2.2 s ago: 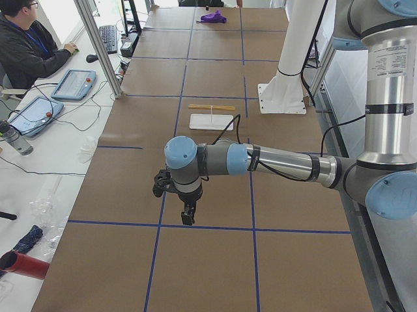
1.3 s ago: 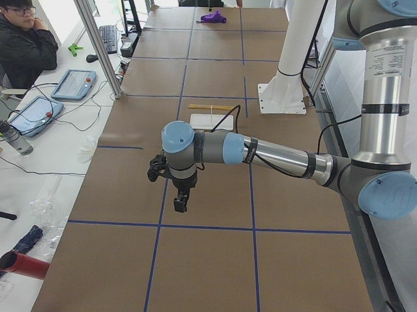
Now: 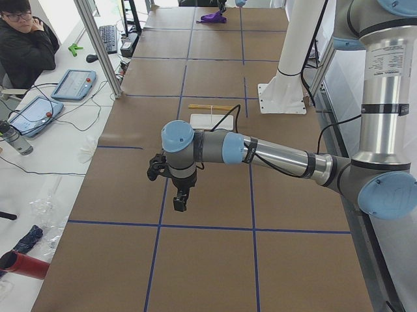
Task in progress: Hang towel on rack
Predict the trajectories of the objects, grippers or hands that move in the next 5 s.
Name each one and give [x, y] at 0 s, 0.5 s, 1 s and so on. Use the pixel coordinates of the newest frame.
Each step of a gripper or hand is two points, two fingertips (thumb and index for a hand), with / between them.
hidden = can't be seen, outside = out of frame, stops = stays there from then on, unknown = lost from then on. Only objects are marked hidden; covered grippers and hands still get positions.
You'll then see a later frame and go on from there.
purple towel: [213, 18] [214, 20] [212, 22] [204, 26] [200, 36] [199, 47] [199, 56] [200, 60] [201, 64] [202, 67] [202, 69]
person's hand: [33, 23]/[33, 19] [36, 22]/[36, 16] [37, 21]/[37, 16] [37, 25]/[36, 21] [38, 29]/[38, 26] [40, 31]/[42, 29] [41, 33]/[44, 30] stops
robot's left gripper: [184, 209]/[192, 187] [184, 209]/[192, 187] [169, 196]/[180, 176] [139, 165]/[154, 149] [148, 136]/[160, 120] [171, 108]/[173, 90] [190, 84]/[184, 69] [195, 77]/[187, 64] [198, 76]/[190, 64] [202, 74]/[196, 65] [200, 69]/[200, 68]
robot's right gripper: [221, 16]/[221, 15] [218, 14]/[218, 14] [213, 9]/[213, 9] [205, 7]/[205, 7] [198, 18]/[198, 18] [196, 34]/[196, 34] [200, 42]/[200, 42] [203, 46]/[203, 46] stops

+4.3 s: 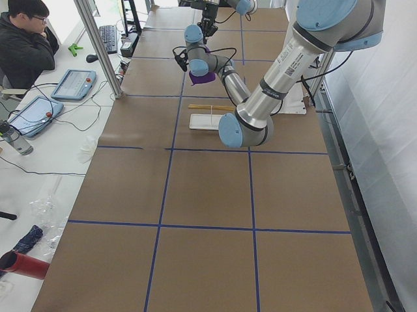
purple towel: [202, 67] [202, 68] [201, 70] [200, 86] [202, 94] [202, 100] [202, 107] [201, 113] hidden hidden [201, 113]
robot's left gripper: [202, 75]/[194, 64] [200, 69]/[199, 68] [199, 69]/[198, 69] [198, 72]/[198, 71] [200, 80]/[200, 79] [199, 100]/[199, 99] [199, 113]/[199, 113] [198, 118]/[197, 116] [197, 128]/[195, 113] [181, 152]/[187, 137] [159, 191]/[172, 175]
robot's right gripper: [205, 45]/[205, 44] [205, 44]/[205, 44] [206, 45]/[205, 45] [211, 48]/[204, 44] [209, 48]/[203, 42] [201, 33]/[193, 27] [201, 19]/[193, 14] [202, 17]/[194, 11] [202, 12]/[195, 7] [205, 5]/[202, 0] [209, 4]/outside

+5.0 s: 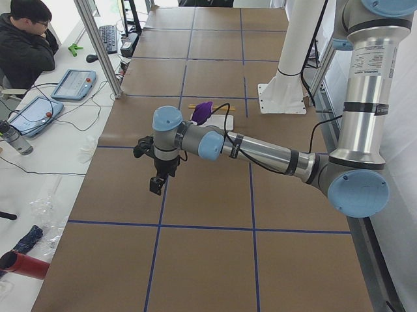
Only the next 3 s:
robot's left gripper: [159, 194]/[172, 178] [172, 218]/[183, 198] [190, 224]/[197, 202] [189, 219]/[197, 197] stops

